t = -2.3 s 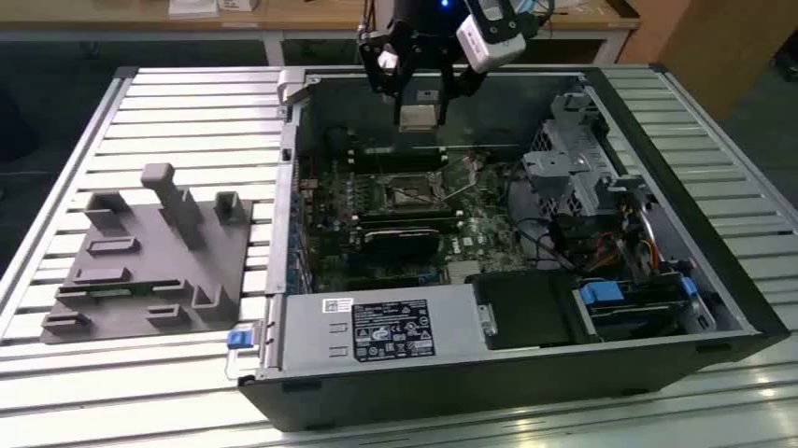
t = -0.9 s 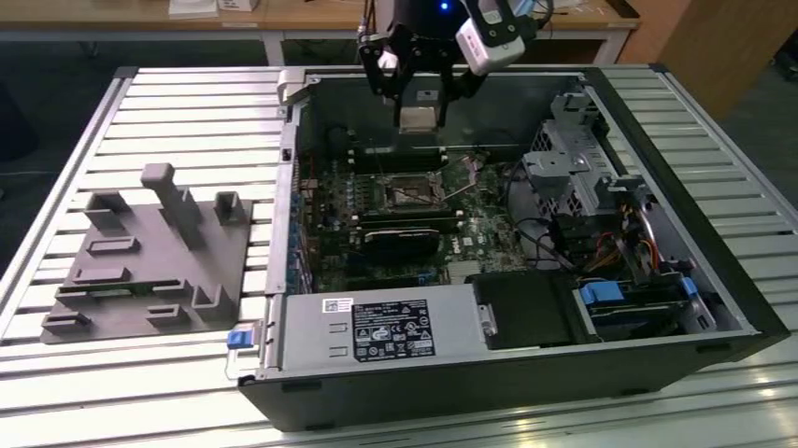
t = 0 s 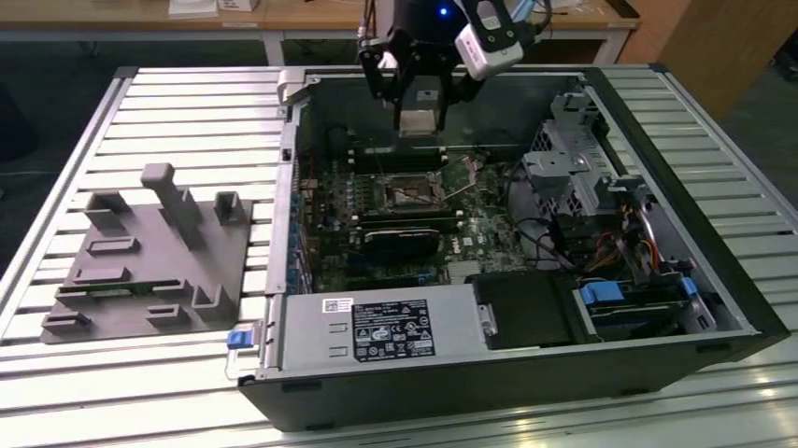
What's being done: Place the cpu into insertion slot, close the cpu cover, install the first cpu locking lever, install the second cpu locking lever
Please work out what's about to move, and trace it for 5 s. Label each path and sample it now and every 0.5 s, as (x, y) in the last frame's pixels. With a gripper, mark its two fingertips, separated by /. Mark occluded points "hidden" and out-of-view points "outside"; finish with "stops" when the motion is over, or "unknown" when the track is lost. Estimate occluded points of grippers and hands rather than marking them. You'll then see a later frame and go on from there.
silver square CPU: (418, 122) (417, 125) (416, 128) (416, 131) (416, 134) (416, 138) (415, 142) (415, 146) (414, 150) stops
gripper: (435, 135)/(399, 134) (435, 137)/(399, 137) (434, 140)/(399, 139) (434, 143)/(399, 142) (433, 146)/(399, 146) (433, 150)/(398, 150) (432, 153)/(398, 153) (432, 156)/(398, 156) (431, 159)/(398, 159) (431, 164)/(397, 163) (430, 167)/(397, 166)

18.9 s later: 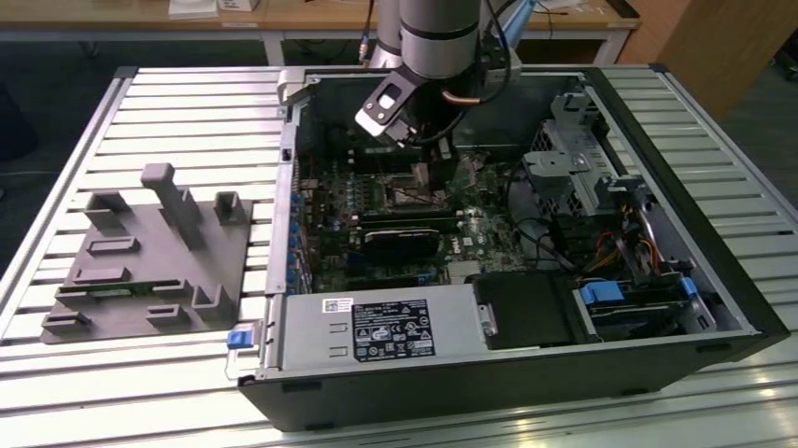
silver square CPU: (426, 174) (424, 175) (423, 176) (421, 177) (418, 178) (416, 180) (413, 181) (412, 183) stops
gripper: (435, 194)/(429, 171) (433, 196)/(428, 173) (430, 198)/(424, 175) (425, 199)/(420, 176) (424, 198)/(418, 176) (421, 198)/(416, 175) (418, 199)/(413, 177) (416, 202)/(411, 180) stops

